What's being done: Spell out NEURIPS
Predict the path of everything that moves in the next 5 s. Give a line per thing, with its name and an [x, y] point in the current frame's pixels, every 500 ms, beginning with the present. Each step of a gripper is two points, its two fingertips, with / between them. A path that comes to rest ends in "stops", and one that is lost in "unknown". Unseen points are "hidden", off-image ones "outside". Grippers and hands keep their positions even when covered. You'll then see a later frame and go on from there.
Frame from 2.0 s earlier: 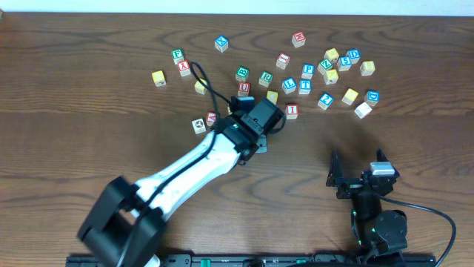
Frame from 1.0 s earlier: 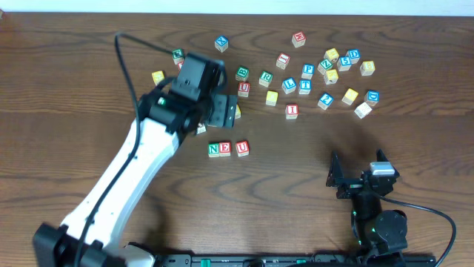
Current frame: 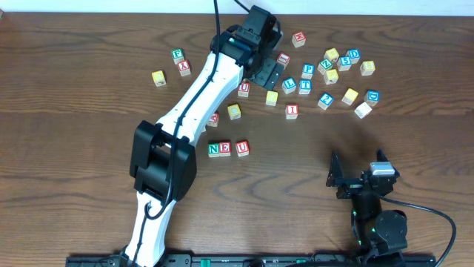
left gripper: [245, 72]/[273, 85] [250, 74]/[278, 88] [252, 76]/[279, 90] [252, 76]/[279, 90] [253, 76]/[278, 89] [255, 77]/[276, 88] [258, 77]/[274, 86] stops

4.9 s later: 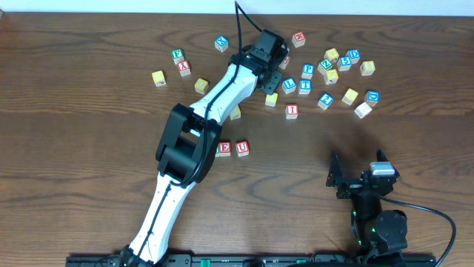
left gripper: [260, 77]/[273, 84] [261, 75]/[273, 82] [260, 67]/[273, 73] [259, 63]/[273, 67] [273, 90]/[287, 95] [277, 114]/[291, 119] [267, 133]/[281, 136] [256, 153]/[270, 154] [259, 154]/[273, 155] [255, 154]/[269, 154] [254, 154]/[267, 154]

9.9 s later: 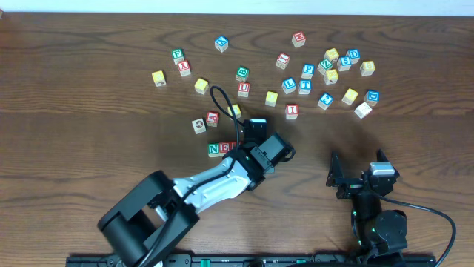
left gripper: [250, 152]/[265, 153] [250, 152]/[265, 153] [249, 152]/[266, 153] [245, 151]/[262, 153] [237, 148]/[255, 153] [230, 146]/[248, 154] [188, 134]/[187, 161] [181, 131]/[179, 156] [187, 131]/[184, 155] [183, 130]/[179, 154] [182, 130]/[179, 154]
right gripper: [334, 151]/[380, 149] [334, 151]/[380, 149] [334, 151]/[380, 149] [334, 151]/[380, 149] [334, 151]/[380, 149] [334, 151]/[380, 149] [334, 151]/[380, 149] [334, 151]/[380, 149] [334, 151]/[380, 149] [332, 151]/[378, 148] [327, 150]/[374, 139]

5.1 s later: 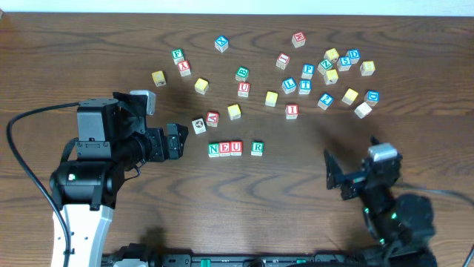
right gripper: [326, 150]/[373, 137] [319, 137]/[358, 126] [308, 119]/[344, 114] [305, 113]/[341, 107] [300, 92]/[336, 88] [297, 71]/[331, 66] [296, 63]/[329, 57] [292, 70]/[326, 63] [274, 89]/[314, 85] [272, 104]/[315, 104] [273, 111]/[313, 111]

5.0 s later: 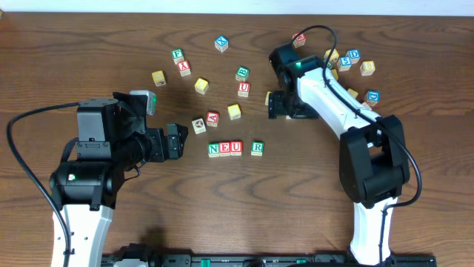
right gripper: [273, 111]/[313, 111] [277, 111]/[311, 111] [280, 112]/[309, 111] [281, 113]/[306, 111] [281, 113]/[303, 111] [284, 113]/[298, 112] [286, 112]/[300, 112] [287, 119]/[300, 118] [281, 140]/[294, 139] [276, 152]/[289, 152] [271, 154]/[284, 154]

